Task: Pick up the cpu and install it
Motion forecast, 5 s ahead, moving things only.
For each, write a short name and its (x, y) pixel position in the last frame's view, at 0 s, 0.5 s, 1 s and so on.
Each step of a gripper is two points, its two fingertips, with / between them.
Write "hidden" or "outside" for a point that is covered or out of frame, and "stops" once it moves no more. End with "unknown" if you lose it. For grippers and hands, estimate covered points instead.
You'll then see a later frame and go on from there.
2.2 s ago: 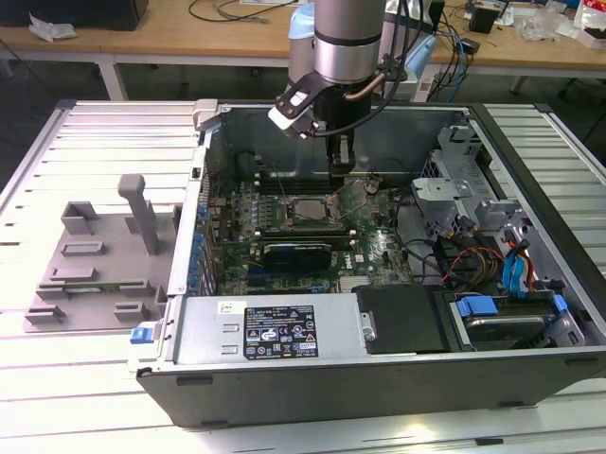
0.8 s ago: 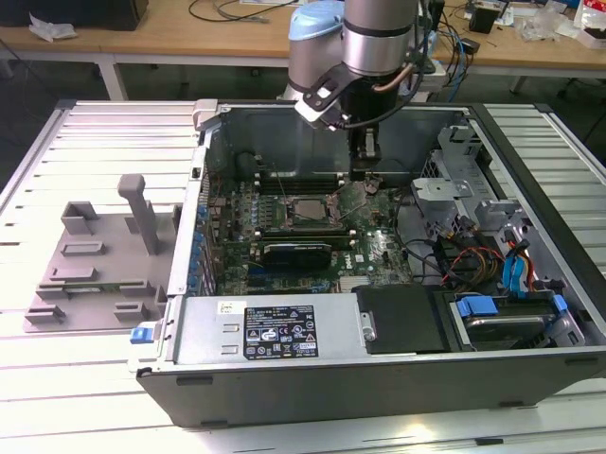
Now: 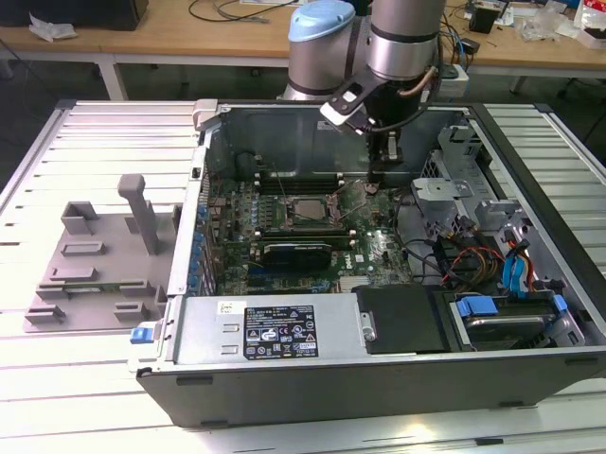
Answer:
metal CPU socket retention frame: (349, 199) (349, 199) (349, 199) (349, 199) (346, 198) (337, 195) (321, 203) (311, 209) stops
gripper: (374, 182)/(374, 182) (378, 188)/(378, 187) (376, 192)/(376, 192) (375, 192)/(375, 191) (373, 192)/(373, 191) (357, 192)/(357, 192) (338, 192)/(338, 192) (330, 192)/(330, 192) stops

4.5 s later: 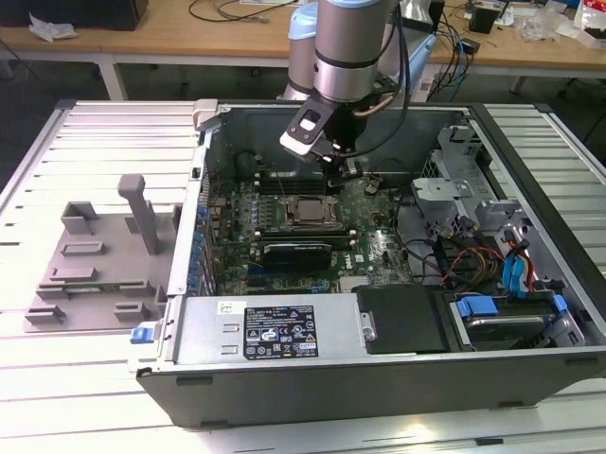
gripper: (329, 194)/(329, 193) (329, 194)/(329, 193) (329, 194)/(329, 193) (329, 193)/(329, 193) (329, 193)/(328, 193) (328, 193)/(328, 193) (328, 194)/(328, 193) (328, 195)/(327, 195) (327, 196)/(327, 196) (328, 199)/(327, 199) (320, 203)/(319, 203)

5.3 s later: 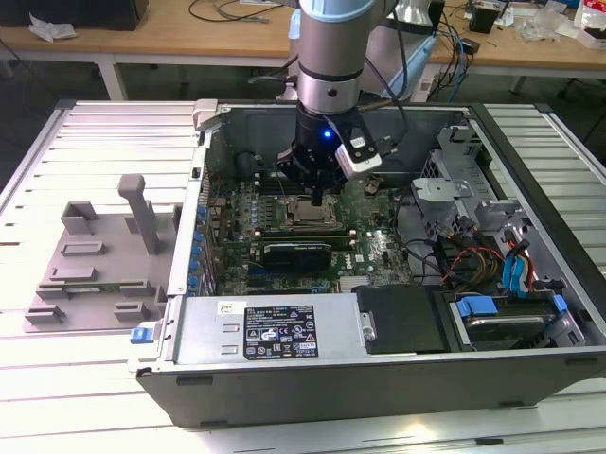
gripper: (314, 204)/(314, 204) (305, 206)/(305, 206) (298, 208)/(298, 208) (295, 210)/(294, 210) (293, 212)/(293, 212) stops

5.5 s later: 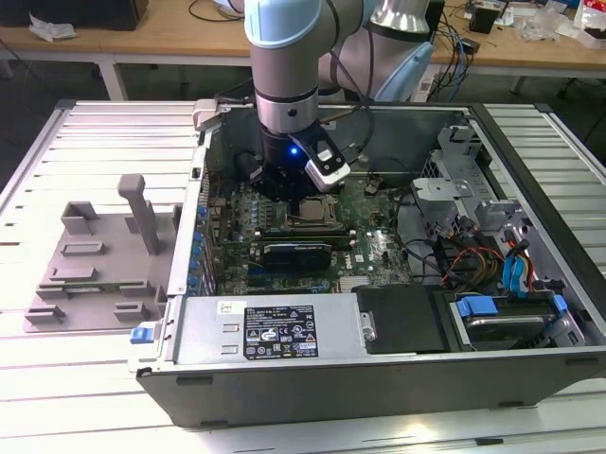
gripper: (295, 214)/(295, 214) (295, 208)/(295, 209) (300, 205)/(300, 205) (311, 204)/(311, 204) (314, 203)/(314, 203) (315, 201)/(314, 201) (315, 201)/(314, 201) (315, 201)/(314, 201) (313, 201)/(312, 201) (295, 201)/(295, 201) (282, 201)/(281, 201)

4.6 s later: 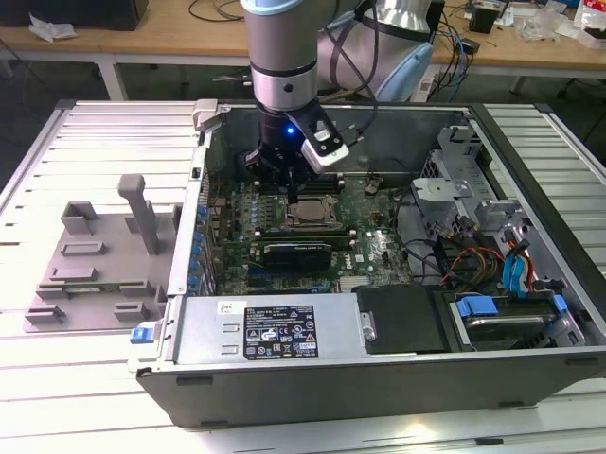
gripper: (292, 201)/(292, 201) (281, 201)/(281, 201) (281, 201)/(281, 201) (281, 194)/(281, 194) (279, 192)/(279, 192) (278, 189)/(277, 189) (275, 186)/(275, 186) (272, 186)/(272, 186) (271, 181)/(271, 181) (269, 179)/(269, 179) (269, 175)/(268, 175)

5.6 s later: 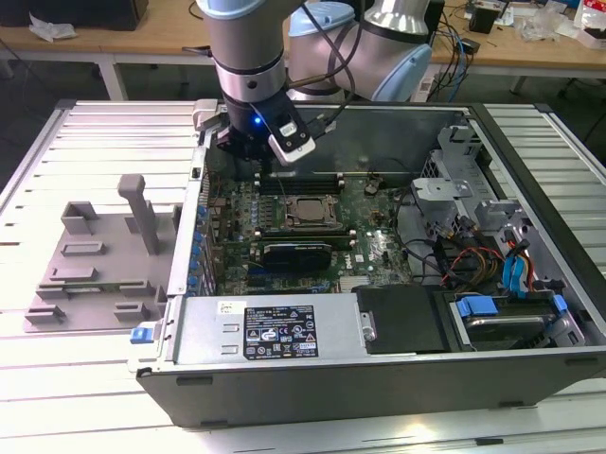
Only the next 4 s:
thin metal socket lever: (280, 183) (287, 184) (294, 185) (301, 186) stops
gripper: (269, 171)/(268, 171) (278, 172)/(278, 172) (290, 172)/(290, 172) (292, 173)/(291, 173) (294, 176)/(293, 176) (296, 177)/(296, 177) (304, 177)/(304, 177) (308, 178)/(308, 178) (311, 178)/(310, 178)

